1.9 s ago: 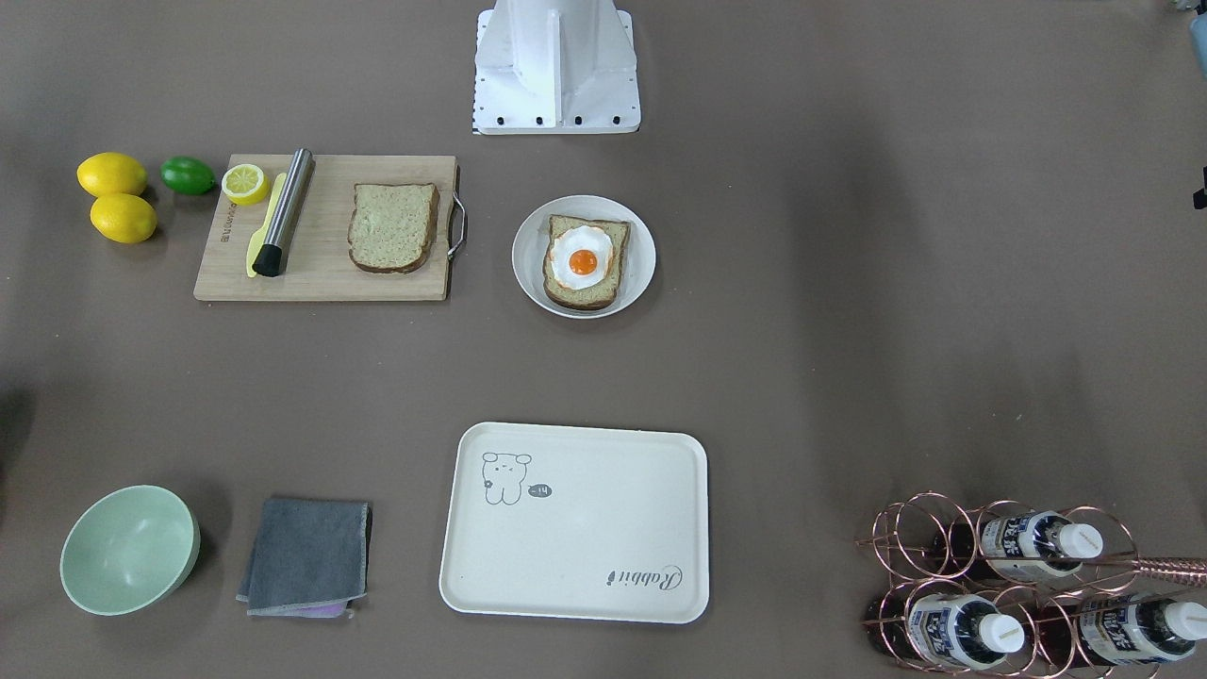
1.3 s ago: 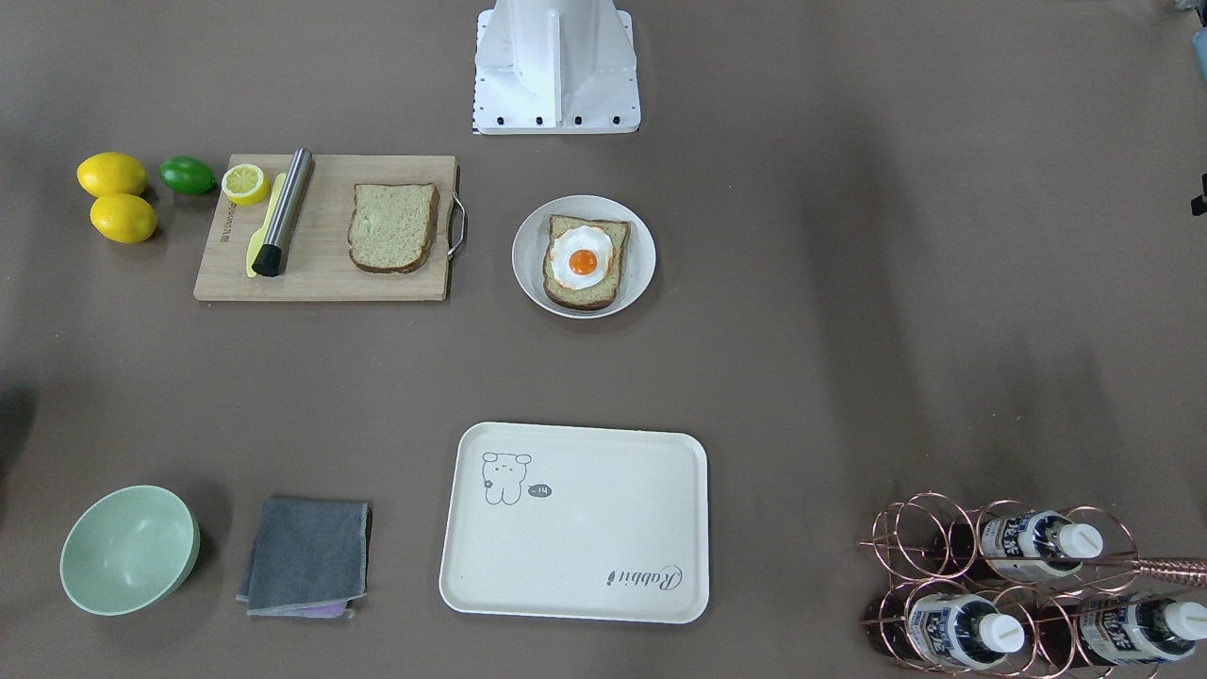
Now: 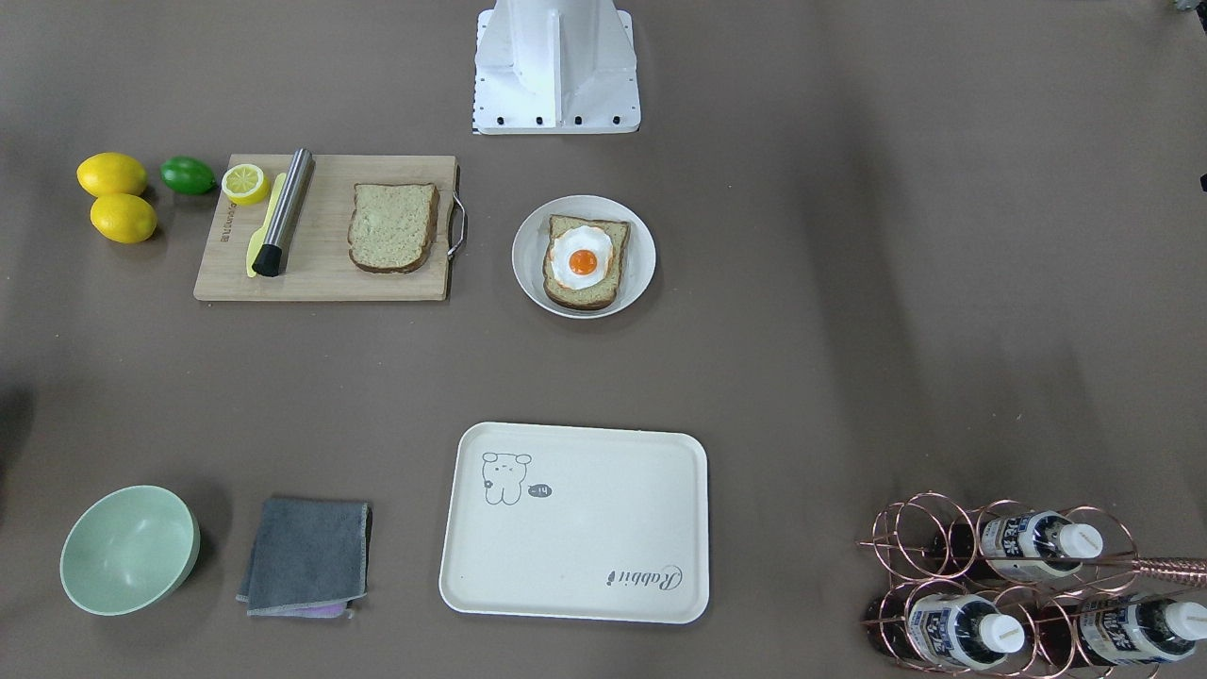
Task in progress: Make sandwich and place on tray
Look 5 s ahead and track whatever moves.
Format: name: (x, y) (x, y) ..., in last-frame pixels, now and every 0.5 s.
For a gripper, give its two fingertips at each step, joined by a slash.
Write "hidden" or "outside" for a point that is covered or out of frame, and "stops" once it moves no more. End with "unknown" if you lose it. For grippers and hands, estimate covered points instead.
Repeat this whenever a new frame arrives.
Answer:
robot's left gripper: outside/(1199, 188) outside/(1195, 178) outside/(1192, 169) outside/(1174, 152) outside/(1163, 152) outside/(1155, 153) outside/(1155, 154) outside/(1156, 159) outside/(1157, 163) stops
robot's right gripper: outside outside outside outside outside outside (115, 233)/(53, 247) (294, 239)/(236, 252) (368, 230)/(313, 241) (381, 223)/(335, 232) (378, 224)/(350, 229)

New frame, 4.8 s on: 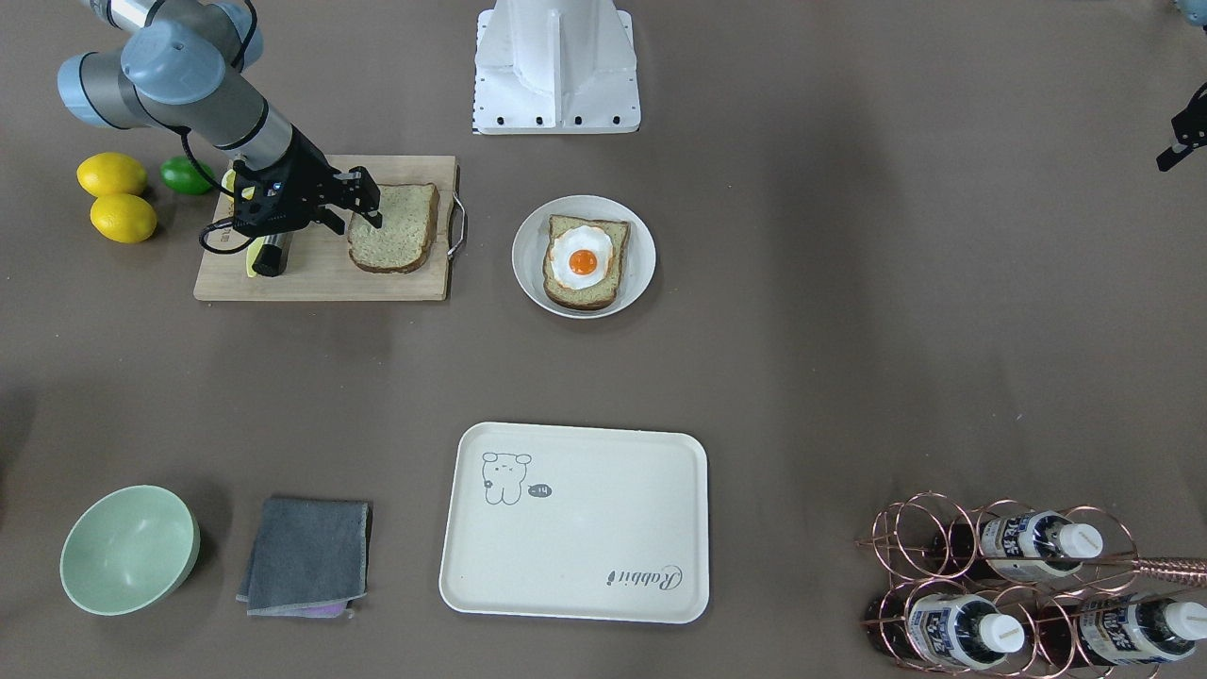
plain bread slice: (392, 226) (397, 226) (401, 226) (454, 233) (511, 240) (558, 245) (567, 244) (576, 244) (583, 245) (591, 252) (597, 258)
robot's right gripper: (380, 224)/(341, 231) (373, 224)/(363, 226) (383, 223)/(379, 224) (432, 228)/(428, 229) (495, 241)/(491, 242) (536, 232)/(533, 233) (544, 233)/(541, 234) (549, 236)/(546, 237) (550, 239)/(546, 240) (564, 248)/(561, 249) (558, 249)/(555, 249)

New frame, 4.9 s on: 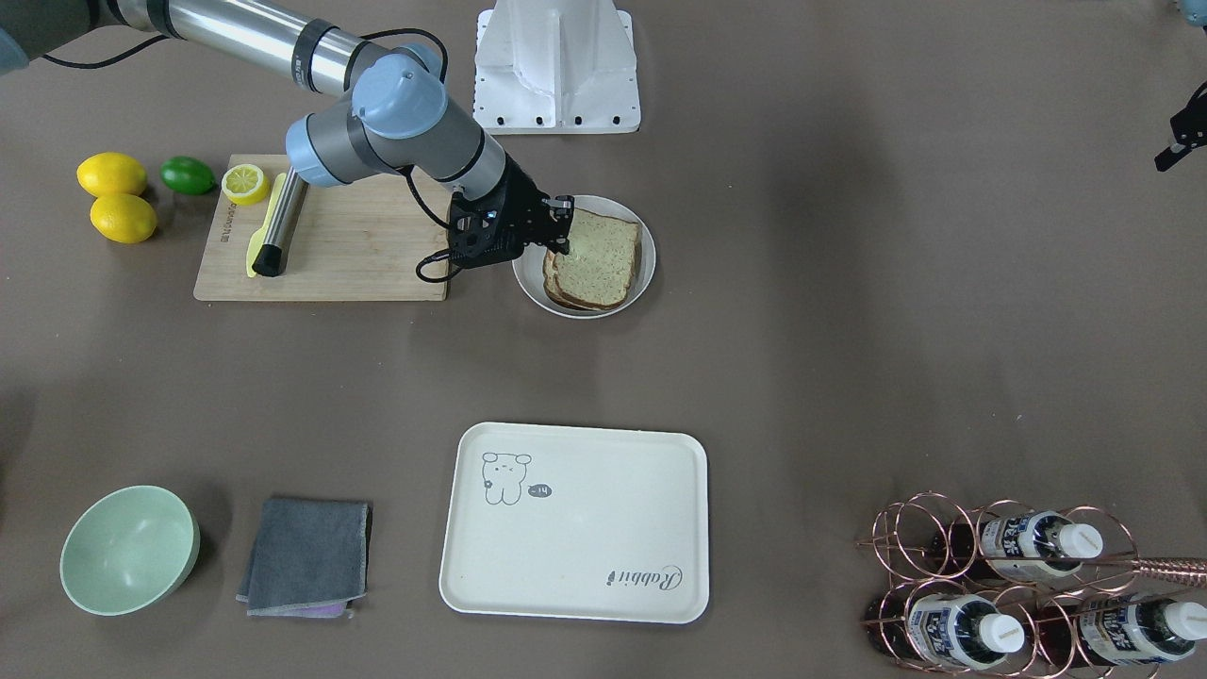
robot's left gripper: outside/(1156, 169) outside/(1155, 169) outside/(1155, 169) outside/(1144, 177) (1068, 224)/(1010, 207) (890, 241)/(833, 224) (752, 227)/(692, 216) (696, 216)/(634, 204) (688, 223)/(625, 215) (675, 246)/(620, 240) (662, 261)/(630, 257)
robot's right gripper: (560, 250)/(557, 250) (552, 244)/(549, 244) (565, 241)/(541, 247) (569, 237)/(517, 248) (493, 262)/(438, 269) (378, 283)/(323, 287) (245, 280)/(189, 288) (145, 268)/(86, 279) (66, 242)/(5, 254) (28, 222)/outside (24, 221)/outside

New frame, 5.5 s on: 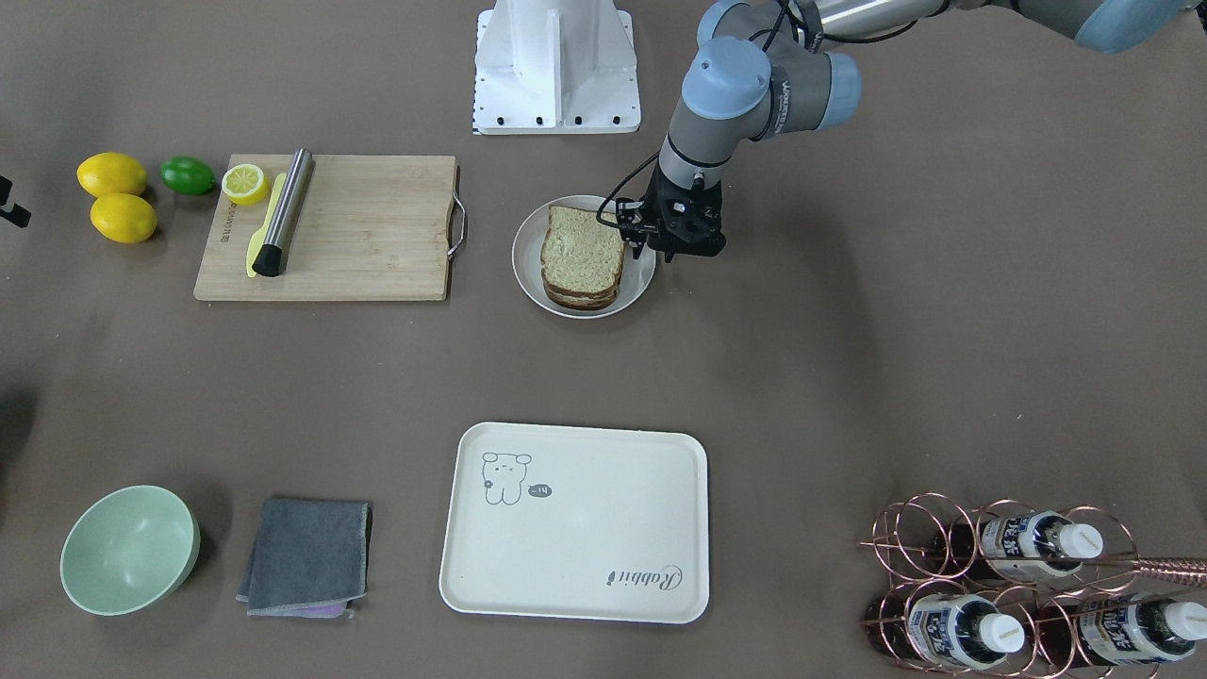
plain bread slice: (585, 251) (578, 260) (572, 269) (567, 302) (566, 389) (564, 476) (566, 514) (568, 519) stops
round white plate: (583, 257) (579, 266) (574, 275) (572, 307) (572, 392) (573, 476) (574, 514) (575, 519) stops
bread slice with fried egg: (585, 262) (580, 271) (575, 280) (571, 312) (571, 396) (570, 480) (571, 517) stops
robot's left gripper: (658, 272)/(629, 268) (644, 272)/(636, 271) (640, 267)/(637, 267) (639, 303)/(637, 303) (633, 411)/(630, 411) (649, 497)/(646, 497) (655, 512)/(652, 512) (663, 518)/(651, 519) (706, 505)/(653, 507) (861, 404)/(806, 406) (1013, 337)/(946, 327)
robot's right gripper: (20, 221)/outside (15, 220)/outside (14, 215)/outside (13, 206)/outside (11, 192)/outside (9, 187)/outside (9, 188)/outside (9, 188)/outside (10, 191)/outside outside outside

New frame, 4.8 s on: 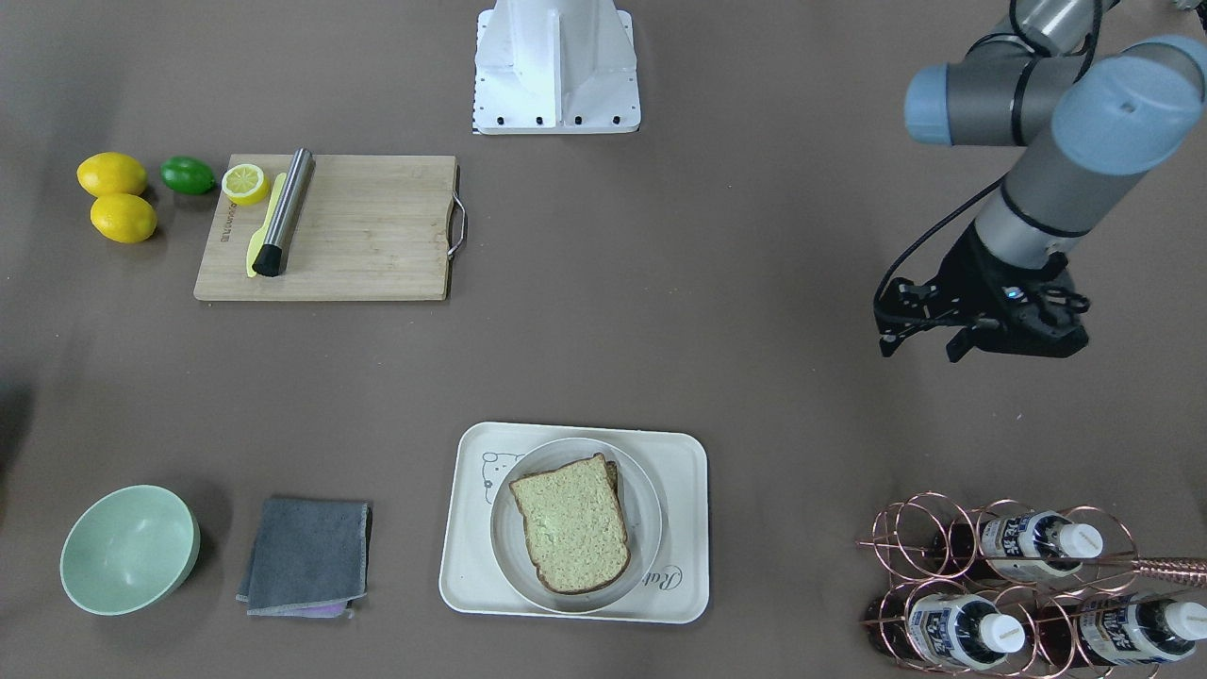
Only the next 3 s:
robot's left gripper: (947, 359)/(885, 354) (1117, 310)/(1036, 293) outside/(1178, 236) outside/(1203, 184) outside stops

